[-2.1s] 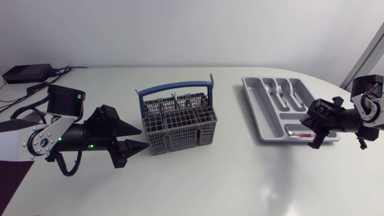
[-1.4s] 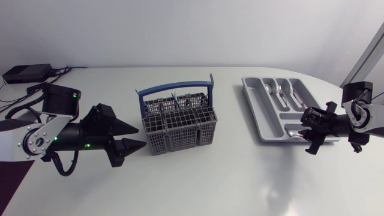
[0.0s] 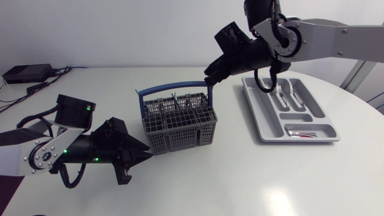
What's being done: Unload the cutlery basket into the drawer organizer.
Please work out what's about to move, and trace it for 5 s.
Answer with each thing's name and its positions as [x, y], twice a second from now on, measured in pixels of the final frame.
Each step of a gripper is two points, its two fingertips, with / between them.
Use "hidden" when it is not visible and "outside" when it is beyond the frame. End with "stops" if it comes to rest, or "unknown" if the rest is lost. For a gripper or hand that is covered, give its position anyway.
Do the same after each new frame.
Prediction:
gray cutlery basket with blue handle: [179, 121] [178, 121] [178, 124] [181, 130] [181, 127] [184, 124] stops
silver fork: [209, 101] [210, 104] [213, 114] [216, 129] [211, 131] [210, 130] [209, 130] [209, 130] [209, 129] [205, 129] [205, 126]
blue chopstick: [147, 108] [148, 107] [157, 103] [174, 100] [181, 96] [188, 94] stops
small green spoon: [176, 108] [178, 109] [183, 112] [193, 119] [194, 118] [196, 117] stops
robot's left gripper: [150, 154]/[153, 160] [153, 148]/[156, 153] [145, 138]/[148, 142] [146, 124]/[149, 127] [149, 115]/[151, 118] [154, 109]/[157, 112] [144, 108]/[147, 111] [147, 120]/[150, 124] [154, 125]/[157, 129] [162, 131]/[165, 136] [172, 139]/[175, 145]
robot's right gripper: [204, 74]/[206, 72] [197, 81]/[198, 80] [191, 94]/[191, 94] [191, 99]/[192, 98] [232, 105]/[241, 96] [228, 119]/[236, 109] [218, 124]/[225, 114] [213, 126]/[218, 116] [209, 124]/[211, 120] [207, 122]/[207, 121] [208, 115]/[208, 115]

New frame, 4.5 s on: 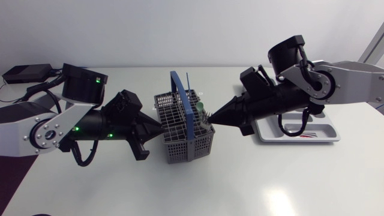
silver fork: [205, 129] [205, 126] [205, 123] [207, 118] [211, 117] [218, 114] [222, 113] [223, 113] [227, 109] [228, 97] [229, 90]
robot's left gripper: [162, 131]/[165, 136] [172, 139]/[175, 145] [174, 141]/[177, 147] [177, 143]/[180, 149] [180, 145]/[183, 152] [191, 135]/[197, 149] [203, 135]/[210, 153] [207, 142]/[211, 153] [210, 148]/[210, 150] [214, 151]/[214, 151] [217, 157]/[217, 157]
robot's right gripper: [207, 122]/[207, 121] [208, 115]/[208, 115] [208, 112]/[208, 112] [214, 103]/[214, 103] [223, 97]/[223, 97] [236, 95]/[236, 95] [243, 93]/[243, 93] [244, 91]/[244, 91] [248, 90]/[248, 89] [269, 106]/[262, 90] [247, 127]/[244, 105]

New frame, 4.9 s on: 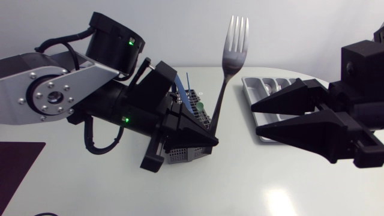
silver fork: [226, 84] [239, 113] [239, 113] [248, 108] [257, 103] [266, 96] [275, 85] [284, 80] [286, 86] [285, 91] [283, 94]
robot's left gripper: [217, 151]/[217, 151] [223, 181]/[223, 181] [222, 181]/[222, 181] [222, 180]/[222, 180] [215, 149]/[217, 166] [192, 118]/[202, 135] [180, 109]/[192, 126] [167, 98]/[180, 114] [160, 101]/[173, 116] [154, 103]/[167, 119] [154, 102]/[168, 118]
robot's right gripper: [252, 131]/[248, 108] [238, 127]/[234, 107] [231, 132]/[227, 117] [226, 128]/[226, 126] [230, 120]/[230, 120] [266, 100]/[266, 100] [276, 86]/[276, 86] [284, 82]/[284, 82] [291, 78]/[291, 78] [293, 89]/[293, 89] [276, 94]/[294, 94]

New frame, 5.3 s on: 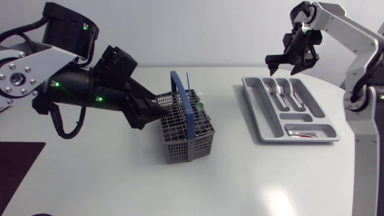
gray cutlery basket with blue handle: [185, 123] [185, 123] [185, 123] [183, 124] [179, 125] stops
blue chopstick: hidden hidden hidden hidden hidden [188, 123] [188, 123] [188, 123] [189, 123] [190, 119] [193, 112]
blue chopstick: [190, 94] [190, 94] [190, 94] [193, 96] [201, 101] [208, 105] [207, 104] hidden hidden hidden hidden
small green spoon: [197, 116] [197, 116] [197, 116] [196, 118] [196, 124] [195, 128] [195, 128] hidden [195, 128] stops
robot's left gripper: [156, 102]/[169, 119] [142, 107]/[156, 122] [140, 118]/[154, 135] [141, 117]/[155, 132] [138, 113]/[152, 126] [125, 103]/[140, 115] [126, 97]/[142, 115] [135, 106]/[150, 127] [141, 116]/[154, 138] [141, 119]/[155, 141] [140, 120]/[154, 143]
robot's right gripper: [268, 75]/[290, 74] [230, 93]/[252, 89] [213, 95]/[231, 86] [212, 127]/[228, 116] [195, 146]/[211, 129] [200, 129]/[218, 113] [196, 113]/[213, 99] [185, 113]/[196, 102] [183, 113]/[190, 107] [184, 110]/[185, 109] [188, 105]/[189, 105]

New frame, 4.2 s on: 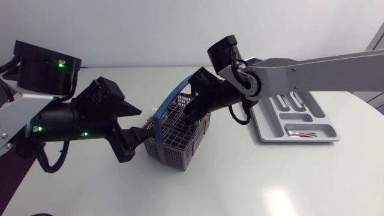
blue chopstick: [189, 123] [191, 116] [194, 110] [197, 100] [235, 80] [267, 95] [271, 106] [267, 112] [266, 122] stops
robot's left gripper: [141, 117]/[155, 139] [140, 120]/[154, 142] [140, 120]/[154, 143] [142, 121]/[156, 144] [145, 123]/[159, 146] [147, 123]/[161, 147] [147, 123]/[161, 147] [147, 123]/[161, 147] [147, 123]/[160, 147] [146, 127]/[159, 151] [145, 129]/[159, 154]
robot's right gripper: [184, 113]/[187, 110] [186, 110]/[187, 109] [190, 101]/[190, 101] [198, 81]/[199, 81] [242, 59]/[243, 59] [272, 80]/[272, 80] [272, 94]/[273, 94] [266, 97]/[266, 97] [258, 98]/[269, 97] [224, 81]/[237, 77] [203, 92]/[214, 86]

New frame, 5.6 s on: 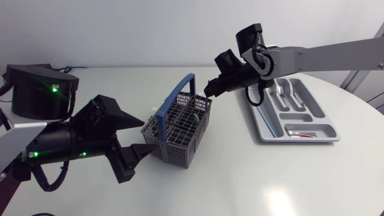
blue chopstick: [206, 102] [209, 99] [218, 74] [258, 87] [270, 104] [268, 116] [265, 123] stops
small green spoon: [195, 126] [196, 127] [195, 127] [195, 127] [195, 127] [195, 127] [195, 127] [195, 127] [195, 127] [189, 128] [180, 130]
robot's left gripper: [144, 128]/[158, 153] [144, 128]/[158, 152] [144, 128]/[158, 152] [144, 128]/[158, 152] [144, 128]/[158, 153] [143, 131]/[157, 156] [134, 135]/[148, 157] [134, 136]/[147, 155] [140, 137]/[152, 154] [137, 129]/[150, 143] [135, 117]/[147, 128]
robot's right gripper: [205, 91]/[207, 90] [209, 86]/[209, 86] [218, 57]/[218, 57] [266, 74]/[266, 73] [273, 94]/[273, 94] [266, 102]/[266, 102] [254, 95]/[265, 94] [224, 87]/[233, 86] [210, 100]/[214, 99] [213, 109]/[216, 109] [213, 123]/[216, 122]

